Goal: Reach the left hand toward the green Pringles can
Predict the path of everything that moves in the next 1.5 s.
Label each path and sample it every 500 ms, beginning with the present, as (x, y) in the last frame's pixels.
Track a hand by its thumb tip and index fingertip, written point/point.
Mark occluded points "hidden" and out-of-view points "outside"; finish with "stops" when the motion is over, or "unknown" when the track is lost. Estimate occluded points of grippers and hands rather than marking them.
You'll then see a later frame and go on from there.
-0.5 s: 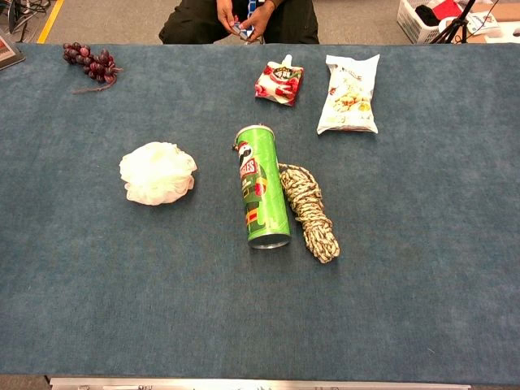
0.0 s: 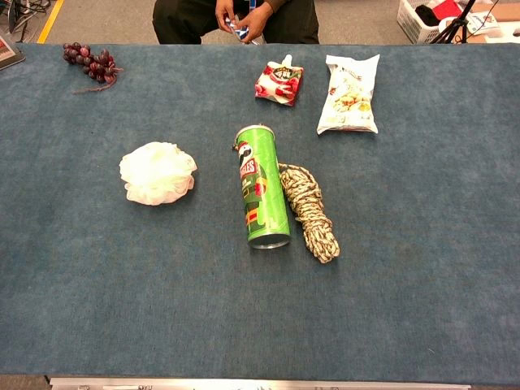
black and white robot hand: outside (53, 166)/(90, 98) (131, 197)/(195, 141) (154, 206)/(226, 152)
human hand on the left: (232, 21)/(232, 32) (227, 12)/(230, 19) (239, 18)/(239, 21) (238, 16)/(237, 20)
human hand on the right: (236, 27)/(243, 41) (240, 17)/(243, 32) stops

